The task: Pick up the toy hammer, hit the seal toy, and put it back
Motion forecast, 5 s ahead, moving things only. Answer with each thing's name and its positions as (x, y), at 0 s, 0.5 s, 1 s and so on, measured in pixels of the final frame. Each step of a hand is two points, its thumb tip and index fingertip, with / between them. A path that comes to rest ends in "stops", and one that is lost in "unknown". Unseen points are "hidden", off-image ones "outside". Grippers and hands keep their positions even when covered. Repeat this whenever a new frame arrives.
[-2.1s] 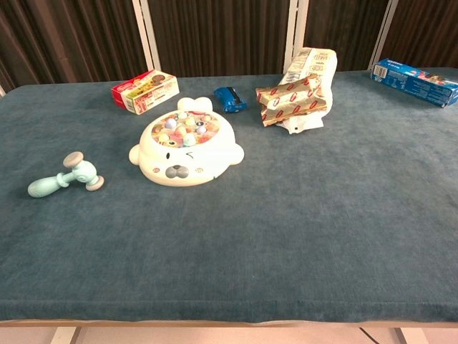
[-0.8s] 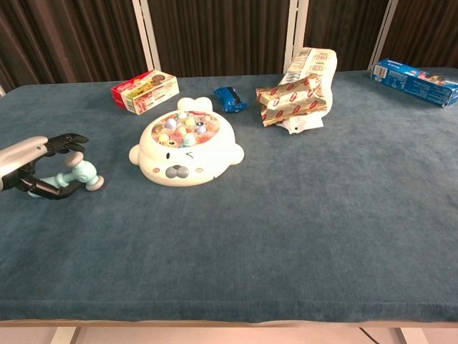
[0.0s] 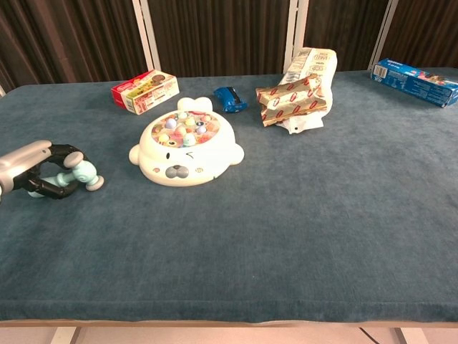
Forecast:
mint green toy hammer: (69, 177) (69, 177) (68, 177) (67, 176) (62, 170) (49, 147) (29, 113) (81, 103) (147, 92) (163, 103) (165, 111)
five-fingered robot hand: (77, 183)/(88, 161) (76, 182)/(77, 166) (74, 181)/(74, 168) (74, 181)/(74, 168) (68, 176)/(71, 162) (56, 153)/(61, 140) (40, 118)/(41, 104) (89, 108)/(91, 93) (150, 98)/(155, 84) (168, 109)/(173, 95) (170, 116)/(174, 102)

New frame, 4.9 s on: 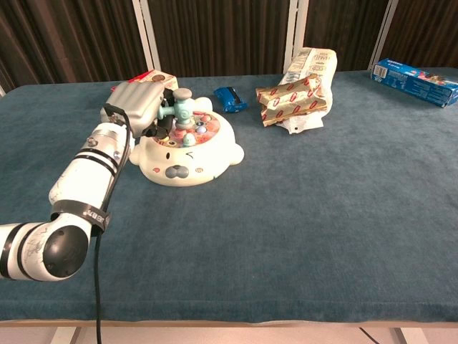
mint green toy hammer: (165, 111) (164, 110) (152, 100) (152, 110) (148, 86) (97, 123) (86, 152) (83, 167) (83, 173) (82, 185) (86, 186)
five-fingered robot hand: (170, 116)/(174, 102) (169, 115)/(172, 101) (157, 105)/(162, 93) (157, 115)/(161, 102) (154, 92)/(158, 77) (103, 128)/(107, 113) (91, 157)/(97, 142) (87, 173)/(93, 157) (89, 179)/(95, 161) (90, 194)/(103, 165) (93, 196)/(111, 164)

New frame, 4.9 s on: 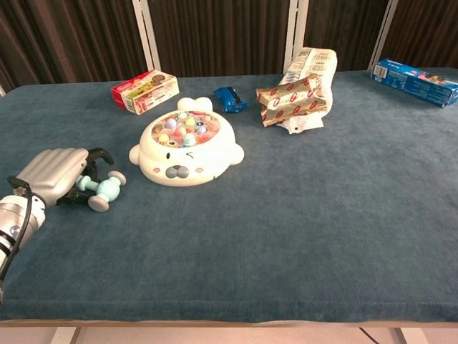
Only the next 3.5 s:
mint green toy hammer: (87, 186) (80, 186) (77, 184) (79, 184) (77, 191) stops
five-fingered robot hand: (95, 195)/(112, 163) (85, 199)/(107, 166) (85, 196)/(107, 165) (95, 189)/(111, 160) (91, 197)/(108, 158) (85, 200)/(104, 157) (70, 193)/(92, 142) (62, 189)/(85, 133)

